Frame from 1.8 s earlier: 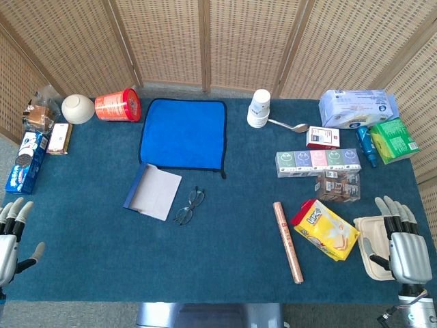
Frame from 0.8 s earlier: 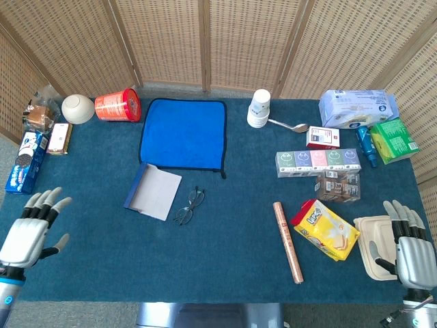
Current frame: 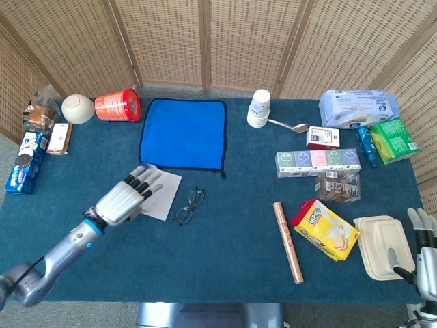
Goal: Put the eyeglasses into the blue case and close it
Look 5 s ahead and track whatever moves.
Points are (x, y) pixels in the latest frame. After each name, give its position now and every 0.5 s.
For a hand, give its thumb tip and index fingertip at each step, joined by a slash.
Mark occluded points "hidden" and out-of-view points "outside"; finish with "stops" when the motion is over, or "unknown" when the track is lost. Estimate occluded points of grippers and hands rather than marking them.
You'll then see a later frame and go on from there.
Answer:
thin-framed eyeglasses: (189, 206) (189, 206) (189, 206) (192, 209) (199, 214) (203, 215) (203, 215) (204, 216) (206, 216) (205, 216) (204, 213)
left robot hand: (141, 208)/(162, 186) (172, 205)/(189, 190) (189, 206)/(205, 194) (197, 209)/(216, 198) (205, 210)/(229, 201) (205, 212)/(226, 204) (202, 214)/(216, 205) (202, 214)/(215, 206) (204, 215)/(216, 207) (203, 213)/(213, 206) (202, 210)/(211, 203)
right robot hand: (391, 249)/(410, 209) (408, 255)/(429, 217) (418, 259)/(436, 222) (425, 263)/(436, 226) (429, 266)/(436, 230) (431, 267)/(436, 231) (433, 268)/(436, 232) (436, 271)/(436, 235) stops

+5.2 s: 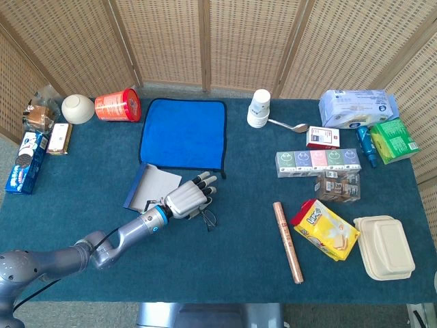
thin-framed eyeglasses: (203, 211) (185, 200) (158, 196) (162, 192) (164, 191) (164, 192) (163, 193) (156, 197) stops
left robot hand: (202, 208)/(210, 201) (183, 198)/(190, 189) (156, 196)/(163, 185) (159, 192)/(166, 180) (161, 194)/(171, 178) (165, 204)/(183, 181) (176, 213)/(189, 192) (167, 223)/(178, 203) (164, 226)/(177, 205) (161, 231)/(173, 211) (163, 221)/(174, 197)
right robot hand: (436, 272)/(436, 236) (432, 267)/(436, 232) (424, 264)/(436, 228) (426, 265)/(436, 228) (427, 266)/(436, 229) (426, 265)/(436, 228) (429, 266)/(436, 230) (429, 264)/(436, 228) (427, 264)/(436, 228) (429, 266)/(436, 229) (432, 267)/(436, 231)

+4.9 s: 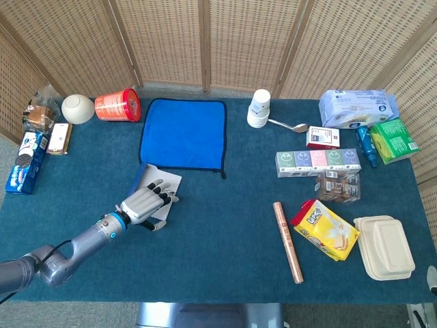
thin-framed eyeglasses: (155, 198) (154, 193) (142, 191) (142, 191) (142, 191) (149, 192) (160, 195) (163, 203) (159, 209) (157, 215) (157, 225)
blue glasses case: (152, 191) (152, 191) (151, 191) (151, 191) (151, 191) (156, 195) (163, 203) (161, 213) (156, 220) (154, 225) (155, 236)
left robot hand: (165, 222)/(178, 200) (152, 215)/(158, 189) (139, 206)/(147, 182) (133, 199)/(139, 172) (125, 196)/(127, 169) (144, 199)/(148, 168) (166, 201)/(173, 172) (171, 216)/(182, 188) (159, 223)/(168, 194) (151, 227)/(159, 197) (151, 238)/(161, 208)
right robot hand: (432, 267)/(436, 231) (432, 267)/(436, 231) (431, 267)/(436, 231) (427, 266)/(436, 230) (421, 264)/(436, 226) (429, 268)/(436, 232) (435, 272)/(436, 236) (436, 274)/(436, 238) (433, 273)/(436, 236) stops

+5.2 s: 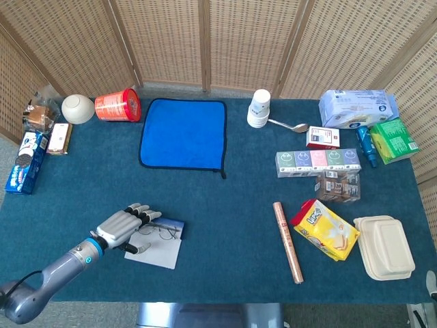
thin-framed eyeglasses: (158, 230) (158, 234) (158, 236) (159, 239) (163, 248) (166, 257) (164, 263) (162, 267) (160, 270) stops
blue glasses case: (155, 241) (156, 245) (156, 247) (157, 251) (160, 260) (163, 268) (161, 274) (159, 278) (158, 280) (158, 282) (158, 284)
left robot hand: (150, 244)/(161, 214) (150, 245)/(161, 214) (154, 246)/(165, 215) (157, 255)/(170, 225) (158, 267)/(173, 236) (160, 276)/(177, 246) (157, 283)/(174, 252) (154, 288)/(172, 256) (151, 292)/(169, 259) (150, 295)/(168, 262) (148, 291)/(165, 257)

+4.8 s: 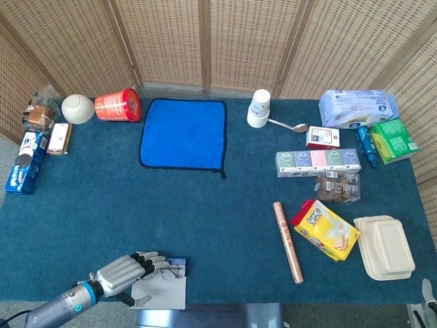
thin-framed eyeglasses: (159, 273) (159, 273) (158, 273) (158, 273) (158, 273) (158, 273) (158, 273) (158, 273) (158, 273) (159, 272) (165, 265)
blue glasses case: (158, 284) (158, 284) (158, 284) (158, 284) (158, 284) (158, 284) (158, 284) (158, 284) (158, 284) (159, 283) (165, 276)
left robot hand: (150, 297)/(169, 264) (144, 283)/(159, 247) (130, 280)/(141, 243) (111, 295)/(122, 263) (113, 306)/(128, 278) (114, 309)/(130, 278) (114, 310)/(130, 278) (117, 309)/(135, 277) (126, 306)/(144, 276) (132, 304)/(151, 278) (139, 299)/(158, 273)
right robot hand: (425, 279)/(436, 239) (422, 276)/(436, 235) (408, 266)/(431, 223) (386, 252)/(402, 210) (387, 254)/(403, 212) (391, 255)/(408, 213) (401, 262)/(421, 221) (410, 269)/(436, 228) (422, 274)/(436, 235) (430, 277)/(436, 240) outside

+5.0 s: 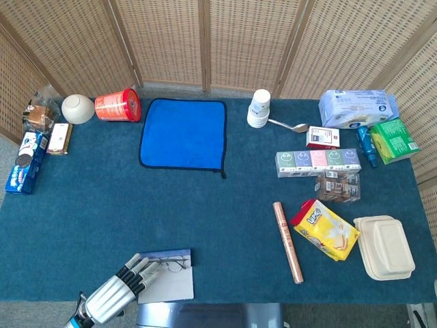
thin-framed eyeglasses: (165, 265) (171, 256) (177, 249) (178, 246) (179, 246) (179, 246) (179, 246) (178, 246) (178, 246) (176, 246) (173, 245)
blue glasses case: (165, 276) (171, 266) (177, 256) (179, 251) (179, 250) (179, 248) (179, 248) (178, 249) (178, 248) (176, 247) (173, 246)
left robot hand: (139, 299)/(158, 273) (143, 292)/(165, 260) (151, 280)/(167, 247) (162, 272)/(173, 238) (173, 270)/(179, 245) (173, 266)/(175, 250) (172, 266)/(174, 252) (170, 266)/(172, 253) (168, 264)/(171, 251) (163, 257)/(164, 245) (158, 251)/(159, 238)

